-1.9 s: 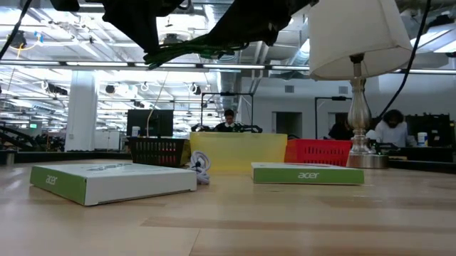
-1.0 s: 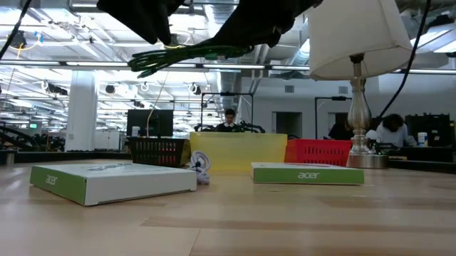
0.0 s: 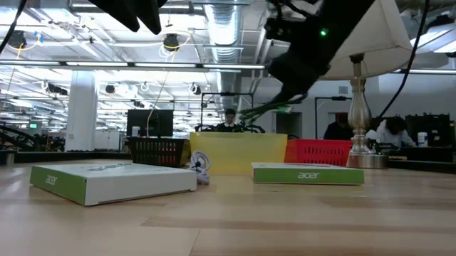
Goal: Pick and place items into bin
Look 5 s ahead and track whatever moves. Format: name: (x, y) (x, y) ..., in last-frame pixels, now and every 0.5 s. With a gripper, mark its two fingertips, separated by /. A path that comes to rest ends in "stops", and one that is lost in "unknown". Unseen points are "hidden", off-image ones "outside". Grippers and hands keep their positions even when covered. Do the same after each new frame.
green bundled cable: (271, 108) (299, 112) (304, 115) (306, 119) (342, 140) stops
robot's left gripper: (157, 33)/(138, 31) (157, 33)/(139, 31) (157, 33)/(139, 31) (156, 33)/(138, 30) (156, 33)/(138, 30) (156, 33)/(138, 30) (148, 32)/(127, 23) (122, 100)/(95, 98) (172, 89)/(152, 94) (189, 96)/(172, 99) (201, 121)/(182, 126)
robot's right gripper: (281, 100)/(282, 100) (316, 102)/(316, 101) (318, 105)/(319, 103) (317, 106)/(319, 104) (316, 109)/(321, 103) (315, 107)/(320, 101) (298, 96)/(304, 92) (316, 73)/(320, 72) (339, 71)/(341, 69) (344, 72)/(346, 70) (347, 78)/(349, 76)

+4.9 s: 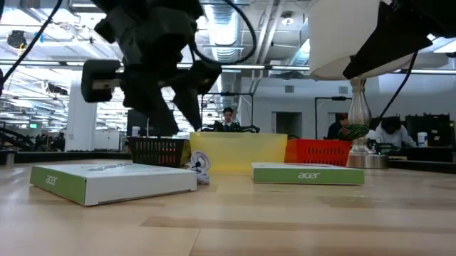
white bundled cable: (198, 169) (198, 169) (198, 169) (199, 169) (201, 169) (202, 169) (204, 169) (208, 169) (213, 167) (225, 143) (220, 87)
robot's left gripper: (196, 127)/(177, 131) (212, 121)/(195, 130) (195, 125)/(175, 137) (200, 122)/(181, 134) (198, 160)/(178, 171) (208, 154)/(189, 165) (209, 154)/(191, 165) (216, 169)/(207, 175) (218, 162)/(218, 163) (221, 144)/(221, 144) (223, 74)/(223, 74)
robot's right gripper: (346, 75)/(348, 73) (351, 90)/(353, 86) (350, 89)/(351, 86) (350, 89)/(351, 86) (352, 91)/(353, 89) (352, 91)/(353, 88) (351, 91)/(353, 88) (351, 91)/(353, 88) (351, 91)/(353, 88) (343, 91)/(346, 89) (307, 49)/(314, 49)

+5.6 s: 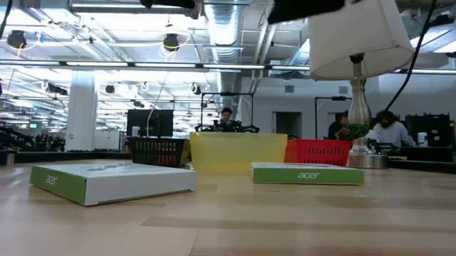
white bundled cable: (195, 5) (195, 5) (195, 4) (196, 2) (198, 1) (199, 1) (203, 3) (237, 26) (277, 54) (300, 89) (305, 97)
robot's left gripper: (193, 6)/(193, 6) (193, 4)/(193, 4) outside outside outside outside outside/(186, 1) (165, 35)/(162, 40) (168, 31)/(167, 35) (171, 28)/(169, 31) (169, 31)/(166, 35)
robot's right gripper: (269, 22)/(285, 18) outside outside outside outside outside outside (227, 15)/(228, 14) (273, 45)/(274, 45) (295, 89)/(295, 89) (300, 99)/(301, 100)

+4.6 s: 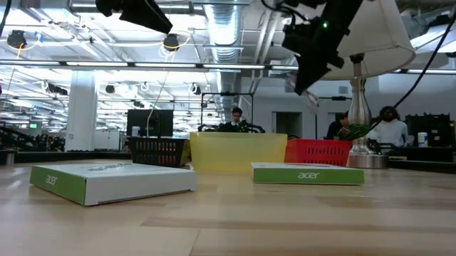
white bundled cable: (303, 95) (305, 98) (306, 98) (306, 98) (306, 99) (311, 122) (317, 148) stops
robot's right gripper: (297, 93)/(298, 93) (300, 99)/(301, 100) (299, 99)/(301, 100) (299, 99)/(301, 100) (300, 100)/(302, 100) (301, 101)/(303, 102) (299, 102)/(304, 102) (299, 101)/(304, 102) (297, 91)/(302, 92) (309, 66)/(312, 73) (329, 116)/(331, 115)

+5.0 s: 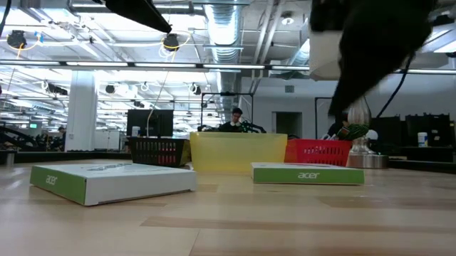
robot's right gripper: (329, 116)/(331, 115) (299, 98)/(303, 100) (261, 63)/(264, 79) (301, 98)/(303, 105) (300, 92)/(299, 101) (305, 99)/(305, 105) (319, 107)/(314, 108) (341, 130)/(330, 123) (343, 135)/(351, 128) (366, 169)/(367, 157) (368, 182)/(362, 164)

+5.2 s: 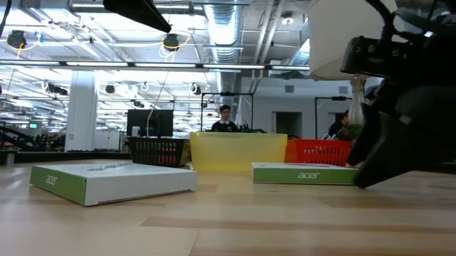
robot's right gripper: (356, 183)/(349, 164) (352, 185)/(344, 165) (339, 176)/(326, 155) (337, 187)/(323, 168) (337, 195)/(327, 179) (329, 189)/(325, 184) (328, 188)/(328, 188) (324, 168)/(323, 168) (322, 133)/(322, 133) (336, 148)/(329, 142) (336, 190)/(330, 177)

